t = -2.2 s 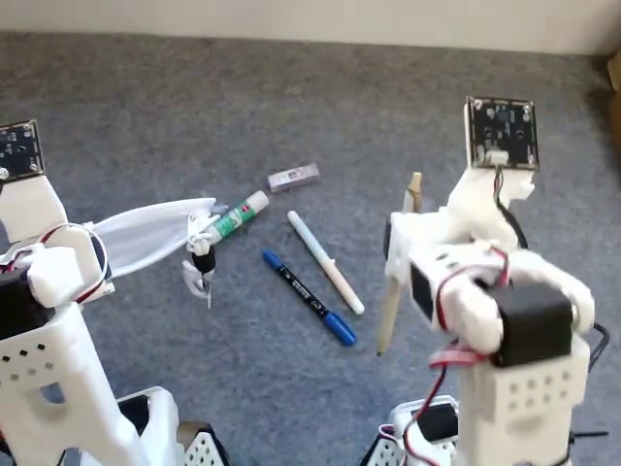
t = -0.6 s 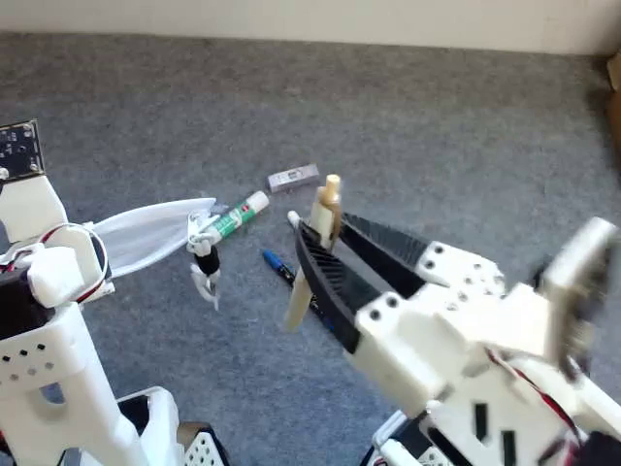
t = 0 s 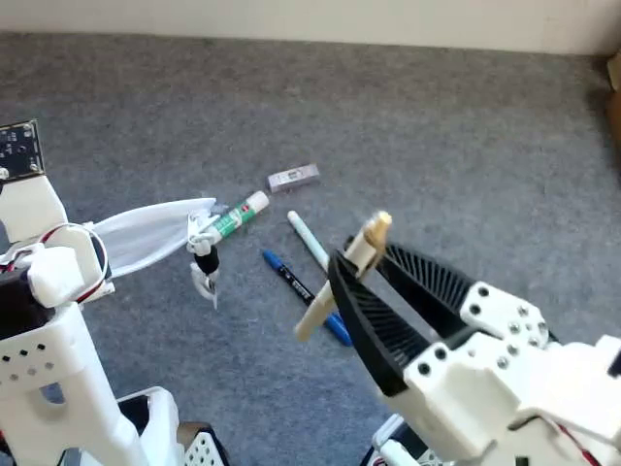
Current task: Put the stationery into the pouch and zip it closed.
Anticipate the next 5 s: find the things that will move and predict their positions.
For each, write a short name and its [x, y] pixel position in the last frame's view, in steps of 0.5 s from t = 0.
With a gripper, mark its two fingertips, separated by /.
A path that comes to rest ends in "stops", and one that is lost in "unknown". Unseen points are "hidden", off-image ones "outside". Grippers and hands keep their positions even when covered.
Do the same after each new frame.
white mesh zipper pouch: [147, 238] [147, 238] [147, 238] [147, 239] [151, 242] [153, 244] [154, 246] [160, 245] [178, 238] [184, 218] [180, 220]
beige mechanical pencil: [343, 277] [294, 247] [252, 220] [211, 192] [199, 199] [191, 228] [190, 232] [193, 234] [213, 232] [217, 206] [213, 210]
left gripper: [103, 260]/[95, 258] [103, 260]/[95, 258] [103, 260]/[95, 258] [103, 260]/[95, 258] [108, 259]/[100, 257] [110, 259]/[102, 257] [109, 261]/[101, 259] [111, 261]/[104, 259] [126, 249]/[118, 248] [140, 229]/[132, 228] [136, 230]/[128, 229]
right gripper: [335, 253]/[369, 242] [285, 227]/[319, 215] [245, 200]/[279, 193] [206, 174]/[239, 172] [192, 178]/[226, 174] [190, 215]/[233, 199] [217, 223]/[256, 202] [270, 222]/[303, 202] [379, 213]/[415, 216] [378, 242]/[408, 248] [322, 190]/[337, 190]

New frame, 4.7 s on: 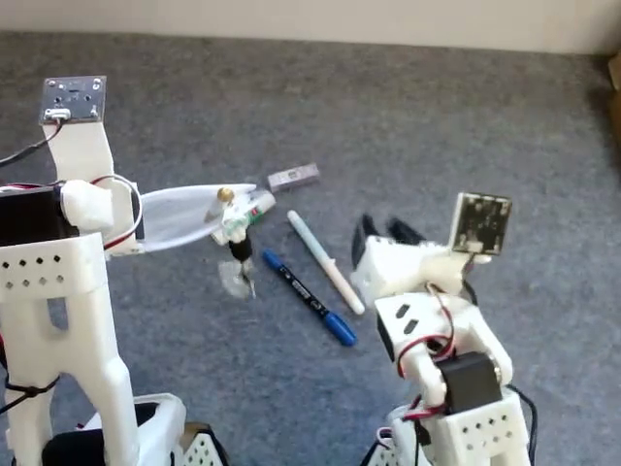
white mesh zipper pouch: [182, 218] [179, 221] [179, 222] [177, 222] [174, 223] [172, 223] [172, 224] [171, 225] [167, 226] stops
beige mechanical pencil: [216, 208] [211, 211] [180, 230] [169, 233] [158, 235] [155, 236] [155, 236] [153, 237] [149, 239] stops
left gripper: [139, 229]/[131, 228] [134, 231]/[126, 230] [134, 231]/[126, 230] [132, 232]/[125, 231] [129, 232]/[122, 231] [126, 233]/[118, 232] [126, 234]/[118, 233] [124, 235]/[117, 234] [120, 236]/[113, 235] stops
right gripper: [366, 217]/[391, 220] [292, 172]/[301, 169] [217, 199]/[225, 197] [245, 204]/[252, 202] [278, 219]/[285, 217] [307, 259]/[315, 255] [298, 288]/[307, 283] [277, 305]/[295, 296] [272, 311]/[299, 296] [279, 314]/[310, 296] [281, 308]/[312, 289]

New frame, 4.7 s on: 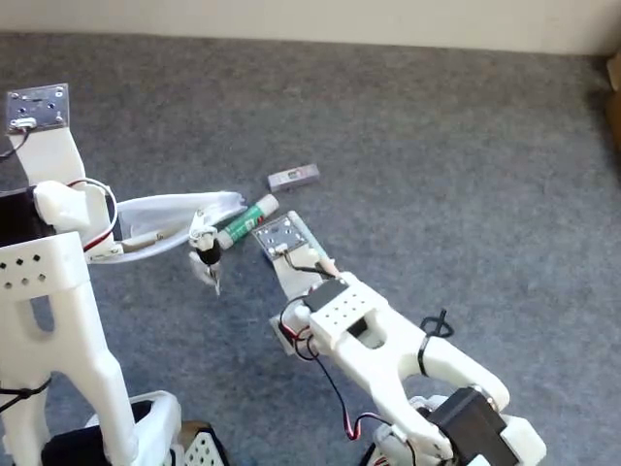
blue and black marker: hidden hidden hidden [309, 300] [311, 317] [319, 338] [325, 354] [319, 354] [314, 353] [301, 343] [278, 305]
right gripper: [282, 315]/[314, 295] [281, 303]/[311, 285] [279, 292]/[308, 275] [279, 285]/[306, 270] [287, 298]/[308, 287] [294, 311]/[312, 302] [297, 321]/[314, 313] [288, 316]/[305, 307] [279, 312]/[297, 302] [272, 304]/[290, 292] [261, 271]/[279, 260]

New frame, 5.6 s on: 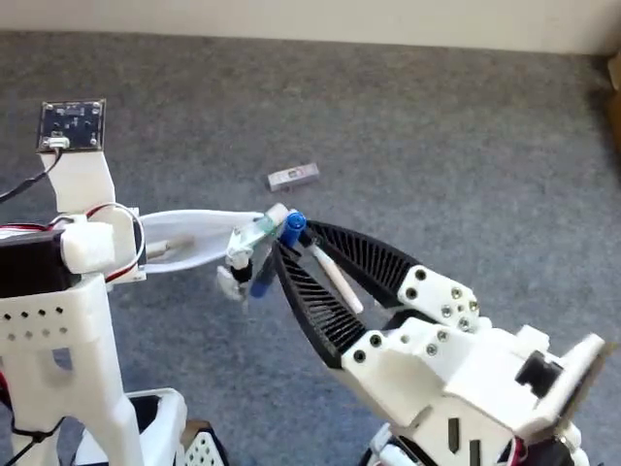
white mesh zipper pouch: [191, 240] [192, 241] [193, 241] [193, 242] [193, 242] [194, 242] [195, 240] [194, 242] [183, 247] stops
blue and black marker: [277, 255] [247, 228] [218, 201] [205, 196] [215, 224] [218, 233] [205, 239] [196, 245] [190, 248] stops
right gripper: [277, 242]/[305, 223] [238, 213]/[264, 195] [200, 184]/[223, 167] [184, 180]/[203, 166] [199, 217]/[217, 203] [209, 228]/[226, 216] [212, 230]/[233, 210] [226, 233]/[248, 208] [290, 227]/[315, 206] [316, 251]/[344, 234] [330, 283]/[360, 269]

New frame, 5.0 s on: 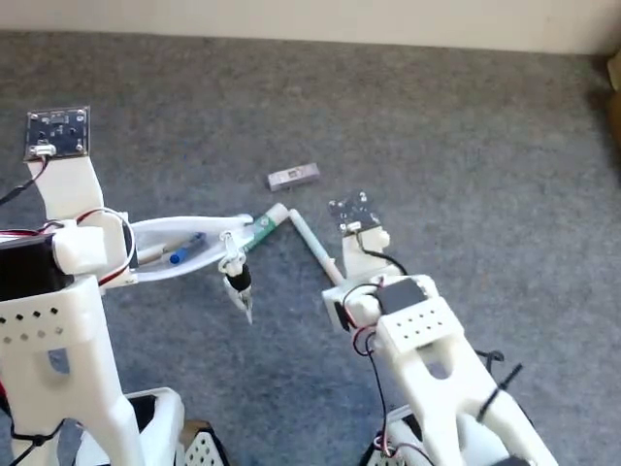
pastel blue and pink pen: [326, 262] [329, 260] [331, 258] [331, 258] [331, 258] [326, 264] [346, 293] [359, 314] hidden hidden [364, 318]
right gripper: [330, 283]/[360, 269] [329, 295]/[359, 282] [350, 297]/[376, 284] [344, 294]/[371, 281] [332, 292]/[361, 278] [332, 298]/[352, 287] [353, 323]/[371, 313] [371, 343]/[393, 332] [351, 329]/[378, 314] [329, 310]/[358, 293] [330, 293]/[353, 280]

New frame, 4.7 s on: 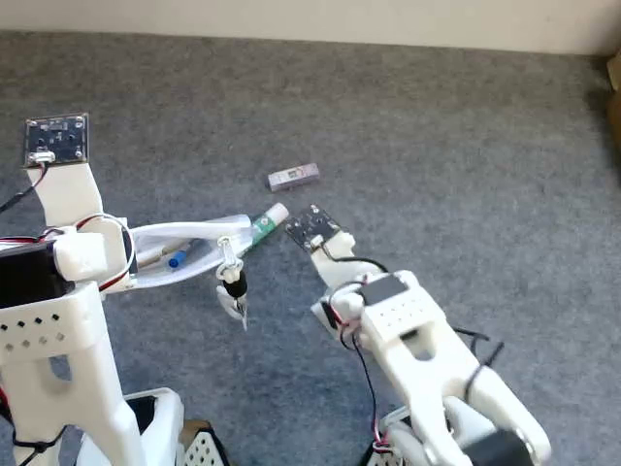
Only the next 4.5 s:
pastel blue and pink pen: hidden [364, 318] [362, 307] [364, 299] [355, 285] [355, 256] [340, 246] [306, 255] [273, 227] [241, 190]
right gripper: [325, 305]/[354, 288] [333, 284]/[352, 274] [345, 271]/[364, 266] [349, 262]/[369, 259] [354, 247]/[374, 250] [365, 221]/[385, 230] [343, 221]/[368, 225] [297, 242]/[331, 233] [260, 215]/[295, 204] [226, 178]/[260, 166]

